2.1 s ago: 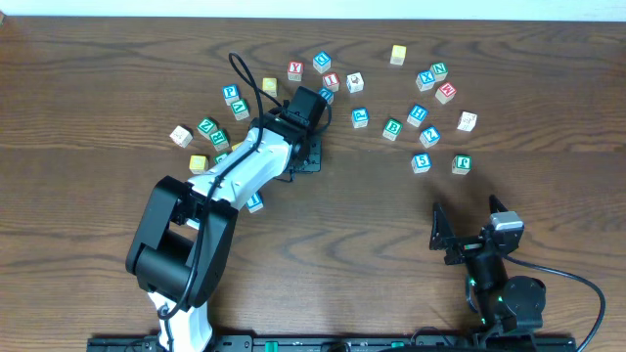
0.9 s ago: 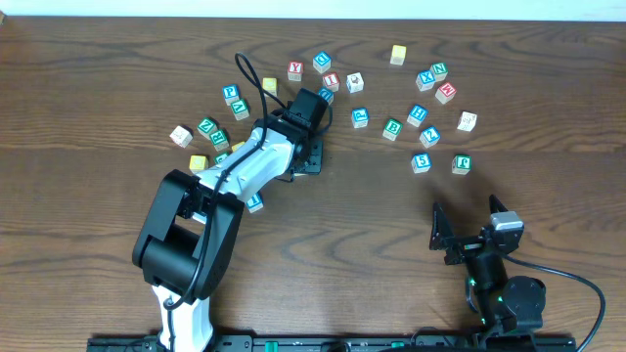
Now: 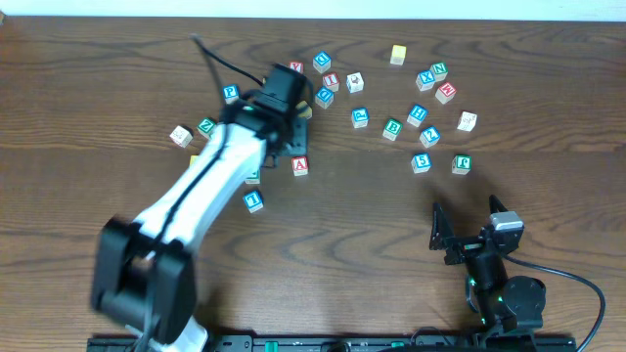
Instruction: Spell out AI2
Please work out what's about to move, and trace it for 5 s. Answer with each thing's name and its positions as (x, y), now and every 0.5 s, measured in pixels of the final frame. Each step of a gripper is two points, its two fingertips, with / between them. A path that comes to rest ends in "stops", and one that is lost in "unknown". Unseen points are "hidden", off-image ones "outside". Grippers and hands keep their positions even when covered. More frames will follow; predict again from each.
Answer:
robot's left gripper: (273, 134)/(295, 135) (237, 135)/(261, 133) (236, 136)/(261, 134) (226, 137)/(271, 134) (224, 136)/(274, 132) (248, 102)/(296, 103) (293, 69)/(335, 75) (303, 67)/(336, 66) (307, 80)/(338, 76) (311, 73)/(340, 69) (310, 83)/(338, 79)
robot's right gripper: (436, 204)/(487, 197) (436, 204)/(487, 197) (430, 205)/(479, 194) (426, 181)/(478, 165) (424, 152)/(473, 138) (418, 143)/(466, 127) (415, 156)/(462, 141) (415, 167)/(461, 153) (415, 171)/(460, 157) stops

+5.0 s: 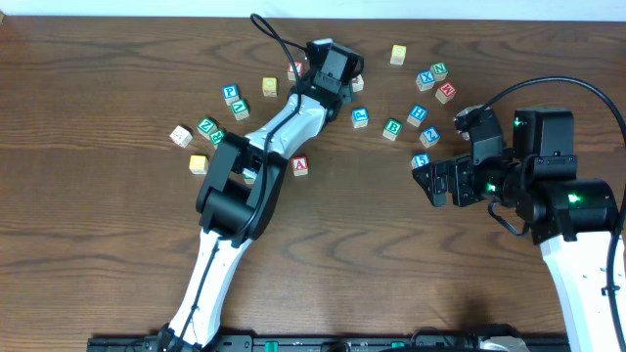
robot's left gripper: (310, 83)/(338, 79) (314, 79)/(339, 76) (320, 79)/(338, 77) (322, 79)/(336, 77) (322, 79)/(335, 78) (322, 72)/(333, 71) (312, 63)/(324, 63) (310, 111)/(322, 110) (316, 143)/(327, 140) (313, 149)/(325, 146) (314, 151)/(325, 148)

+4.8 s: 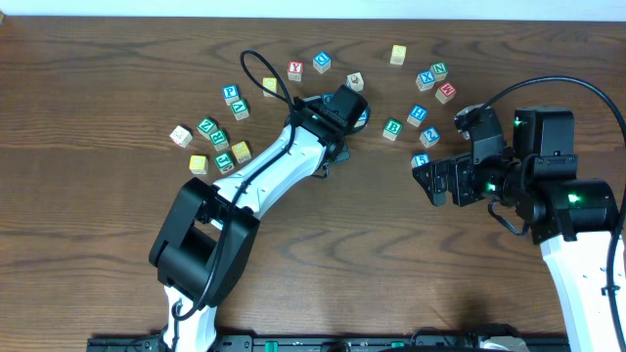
robot's left gripper: (312, 152)/(324, 149) (312, 157)/(323, 154) (314, 161)/(332, 156) (315, 153)/(333, 149) (292, 134)/(316, 132) (226, 133)/(264, 125) (202, 132)/(241, 120) stops
robot's right gripper: (415, 171)/(460, 158) (415, 171)/(461, 158) (416, 171)/(461, 157) (416, 170)/(461, 156) (416, 165)/(462, 156) (430, 122)/(478, 118) (430, 110)/(467, 106) (423, 136)/(451, 130) (421, 134)/(438, 129) (424, 134)/(432, 132) (425, 135)/(432, 133)

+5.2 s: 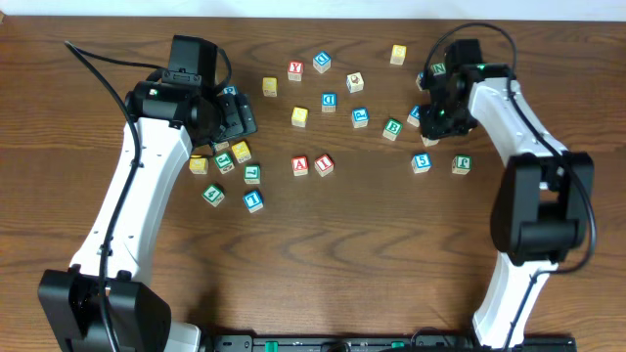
blue number 2 block: (430, 136) (407, 120) (360, 150) (350, 156) (344, 159) stops
robot's left gripper: (202, 133)/(247, 120) (201, 133)/(248, 120) (201, 133)/(248, 120) (201, 133)/(248, 120) (201, 133)/(248, 120) (201, 133)/(248, 120) (227, 139)/(243, 133) (272, 155)/(274, 155) (280, 156)/(281, 155) stops
robot's right gripper: (427, 131)/(434, 129) (402, 117)/(410, 116) (354, 146)/(364, 145) (338, 160)/(346, 158) (339, 155)/(349, 153) (335, 156)/(353, 152) (336, 147)/(372, 142) (340, 147)/(373, 143) (351, 146)/(383, 145) stops

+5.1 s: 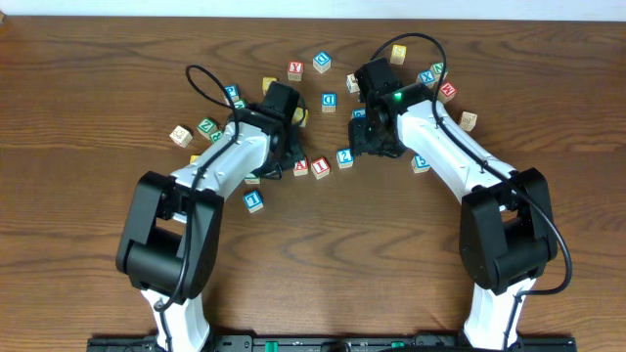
red letter A block: (299, 166) (304, 166) (309, 166) (314, 164) (316, 163) (319, 163) (319, 163) (319, 163) (319, 163) (319, 163) hidden
red letter I block: (320, 167) (322, 167) (325, 167) (328, 168) (331, 168) (334, 169) (334, 169) hidden hidden hidden hidden
robot's left gripper: (284, 162)/(285, 162) (291, 162)/(292, 161) (297, 164)/(299, 164) (303, 161)/(305, 161) (307, 160)/(309, 159) (309, 160)/(311, 159) (269, 140)/(270, 139) (256, 139)/(257, 138) (240, 137)/(242, 137) (240, 137)/(241, 136) (216, 137)/(231, 132)
robot's right gripper: (355, 147)/(381, 146) (357, 145)/(385, 145) (357, 146)/(385, 145) (357, 150)/(385, 150) (356, 156)/(383, 156) (357, 157)/(379, 157) (360, 167)/(360, 167) (334, 178)/(334, 178) (332, 176)/(332, 176) (332, 177)/(332, 177) (322, 187)/(322, 187)

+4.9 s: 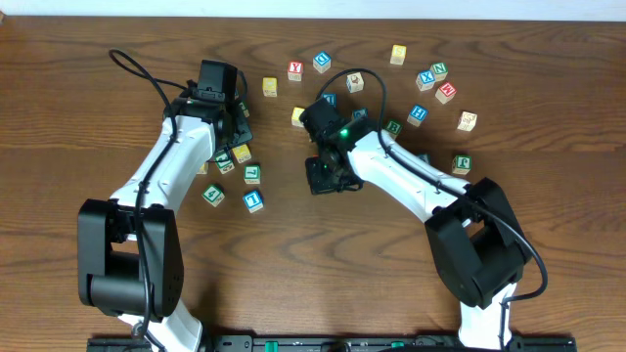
robot's left gripper: (220, 137)/(233, 133) (209, 138)/(232, 131) (199, 141)/(241, 127) (199, 141)/(241, 127) (199, 141)/(241, 127) (198, 141)/(241, 127) (198, 141)/(241, 127) (199, 141)/(241, 127) (198, 141)/(241, 127) (199, 142)/(241, 128) (212, 145)/(253, 131)
robot's right gripper: (324, 186)/(324, 186) (323, 187)/(323, 187) (328, 187)/(328, 187) (335, 182)/(335, 182) (334, 177)/(334, 177) (333, 173)/(333, 173) (332, 171)/(332, 171) (331, 168)/(331, 168) (344, 145)/(344, 145) (357, 150)/(357, 150) (358, 156)/(358, 156)

